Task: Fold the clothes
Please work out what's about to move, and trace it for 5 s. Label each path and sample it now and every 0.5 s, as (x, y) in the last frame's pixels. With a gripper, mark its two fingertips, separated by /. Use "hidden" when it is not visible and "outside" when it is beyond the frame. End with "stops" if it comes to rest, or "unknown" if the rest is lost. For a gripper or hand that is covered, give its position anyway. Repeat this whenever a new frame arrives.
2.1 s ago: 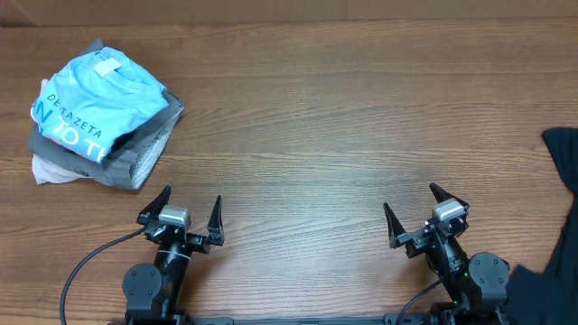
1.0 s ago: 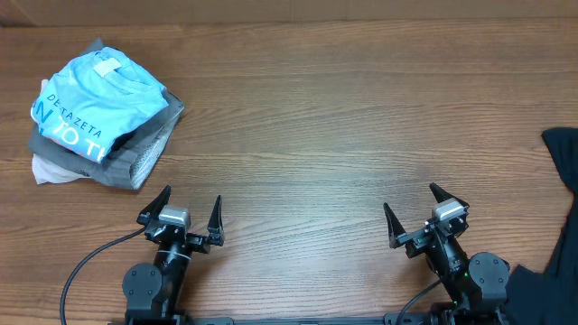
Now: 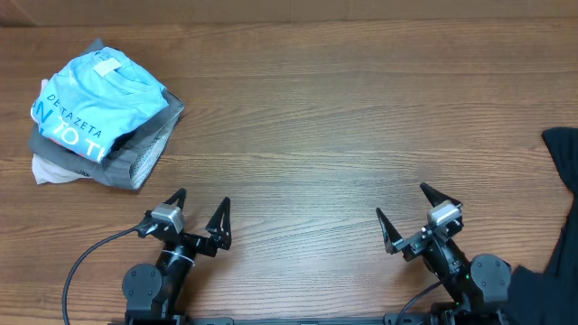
black t-shirt: (567, 244) (567, 244) (567, 244) (567, 244) (567, 244) (550, 233) (508, 205) (466, 177) (428, 166) (421, 164) (421, 164)
robot's left gripper: (187, 191)/(227, 199) (177, 183)/(224, 198) (169, 140)/(218, 142) (176, 142)/(223, 143) (176, 145)/(223, 146) (176, 149)/(223, 149) (175, 146)/(222, 146) (175, 142)/(222, 143) (182, 143)/(219, 143) (236, 142)/(236, 142) (290, 163)/(290, 163)
robot's right gripper: (381, 209)/(423, 185) (391, 202)/(434, 176) (386, 156)/(426, 159) (514, 193)/(541, 235) (524, 237)/(537, 277) (519, 266)/(523, 286) (492, 219)/(492, 219) (368, 98)/(369, 98) (342, 98)/(369, 115) (408, 114)/(432, 133) (408, 137)/(437, 158)

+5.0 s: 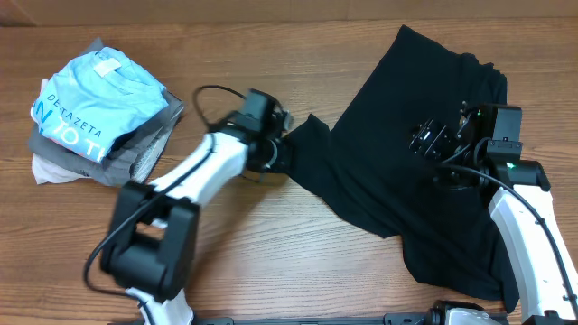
black t-shirt: (421, 164) (417, 165) (375, 165) (364, 164) (364, 164) (365, 164) (388, 167) (408, 170) (408, 170) (387, 157) (340, 143)
robot's left gripper: (290, 163)/(290, 163) (264, 161)/(264, 161) (202, 158)/(202, 158) (200, 157)/(200, 157) (201, 158)/(201, 158) (202, 158)/(202, 158) (191, 159)/(217, 153) (236, 149)/(239, 149) (290, 160)/(291, 160) (262, 116)/(262, 116) (212, 66)/(217, 64)
robot's right gripper: (408, 137)/(437, 158) (411, 144)/(444, 165) (422, 128)/(457, 150) (444, 131)/(470, 149) (455, 134)/(479, 152) (467, 147)/(467, 148) (531, 188)/(531, 189) (543, 153)/(552, 177) (534, 140)/(541, 166) (515, 143)/(522, 169) (475, 137)/(495, 164)

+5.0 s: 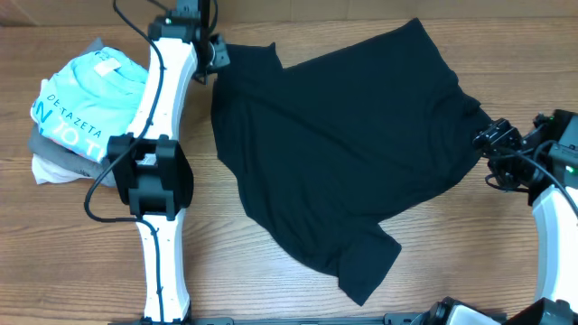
black t-shirt: (340, 143) (341, 143) (347, 146) (343, 141) (335, 135) (330, 135) (328, 135) (328, 135) (326, 137) (320, 139) (319, 140)
robot's left gripper: (212, 66)/(217, 64) (265, 109)/(275, 109) (272, 139)/(283, 140) (261, 117)/(270, 117) (239, 82)/(265, 79) (238, 109)/(268, 104) (253, 172)/(284, 173) (250, 243)/(285, 243) (252, 249)/(253, 249) (213, 246)/(213, 246) (204, 240)/(231, 230)
robot's right gripper: (475, 137)/(495, 164) (471, 149)/(486, 167) (492, 178)/(493, 179) (508, 195)/(520, 219) (480, 144)/(500, 173) (470, 171)/(489, 202) (468, 177)/(489, 212) (468, 178)/(489, 213) (468, 178)/(489, 213) (467, 179)/(488, 214) (466, 175)/(487, 209)

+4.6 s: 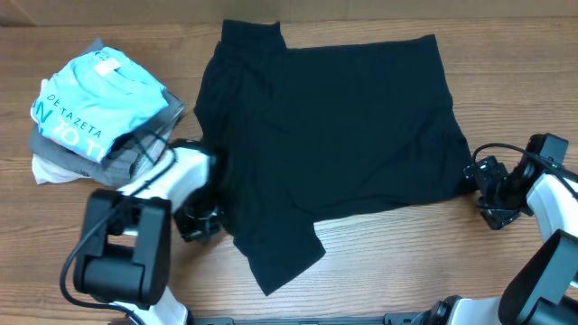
black t-shirt: (319, 140) (319, 140) (319, 140) (319, 140) (307, 148) (295, 155) stops
robot's left gripper: (205, 244)/(205, 244) (211, 238)/(239, 228) (220, 255)/(225, 253) (224, 233)/(248, 227) (219, 249)/(219, 249) (189, 245)/(190, 245) (189, 245)/(191, 244) stops
robot's right gripper: (465, 181)/(486, 216) (466, 176)/(487, 210) (465, 178)/(487, 212) (466, 178)/(488, 212) (466, 178)/(488, 213) (449, 187)/(472, 216) (426, 180)/(440, 188) (445, 184)/(473, 214) (439, 227)/(455, 246) (454, 222)/(454, 222) (456, 189)/(472, 208)

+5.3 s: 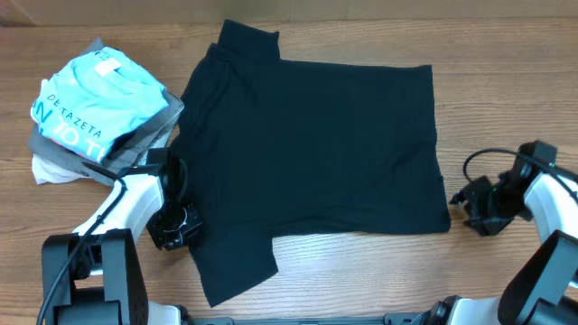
black t-shirt: (295, 154) (295, 154) (296, 152) (295, 152) (295, 152) (295, 152) (301, 150) (315, 156) (318, 146) (320, 137) (323, 136)
robot's left gripper: (187, 244)/(193, 241) (192, 233)/(207, 226) (211, 240)/(242, 230) (215, 286)/(237, 272) (216, 300)/(239, 284) (224, 294)/(225, 294) (218, 269)/(218, 269) (195, 266)/(195, 266) (202, 206)/(202, 206) (204, 164)/(204, 164) (202, 154)/(213, 150)
robot's right gripper: (450, 210)/(466, 230) (438, 225)/(439, 225) (452, 199)/(452, 199) (451, 200)/(451, 200) (451, 199)/(451, 199) (451, 199)/(451, 199) (455, 208)/(455, 208) (486, 213)/(486, 213) (494, 185)/(494, 185) (482, 163)/(482, 163) (485, 152)/(488, 160)

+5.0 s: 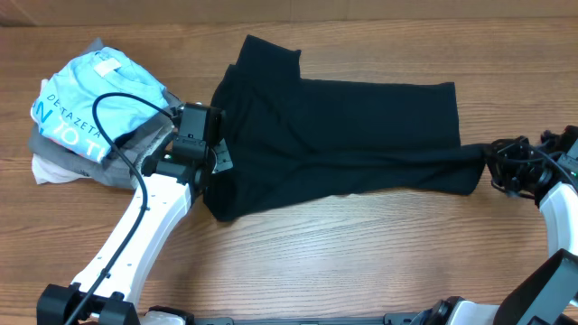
black t-shirt: (323, 136) (323, 136) (323, 136) (323, 136) (316, 138) (309, 140) (305, 142) stops
robot's left gripper: (202, 154)/(213, 150) (178, 187)/(221, 173) (219, 193)/(242, 188) (221, 188)/(246, 186) (230, 184)/(254, 184) (230, 201)/(230, 201) (207, 192)/(207, 192) stops
robot's right gripper: (485, 152)/(488, 160) (484, 165)/(497, 194) (481, 176)/(494, 205) (479, 180)/(493, 208) (479, 180)/(493, 208) (481, 183)/(493, 205) (451, 172)/(468, 190) (436, 176)/(450, 187) (438, 166)/(452, 178) (446, 162)/(461, 176) (437, 167)/(449, 179)

